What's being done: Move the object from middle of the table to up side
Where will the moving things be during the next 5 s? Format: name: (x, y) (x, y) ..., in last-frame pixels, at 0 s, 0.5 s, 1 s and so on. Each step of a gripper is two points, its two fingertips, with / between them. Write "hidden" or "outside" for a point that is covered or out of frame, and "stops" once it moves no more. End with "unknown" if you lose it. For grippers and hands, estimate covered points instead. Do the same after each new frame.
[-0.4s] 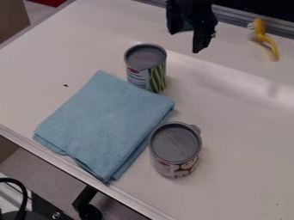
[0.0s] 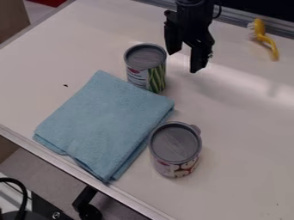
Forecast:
short can with gray lid: (175, 150) (175, 150) (175, 150) (175, 150) (175, 150) (175, 150) (181, 145) (194, 135) (207, 124) (227, 106) (247, 86)
black robot gripper: (171, 54)/(193, 72) (165, 71)/(188, 93) (159, 88)/(182, 115) (153, 106)/(176, 137) (141, 124)/(165, 157) (126, 143)/(153, 176) (126, 151)/(155, 182) (147, 142)/(180, 169) (168, 133)/(205, 156) (196, 115)/(234, 133) (221, 96)/(259, 110)

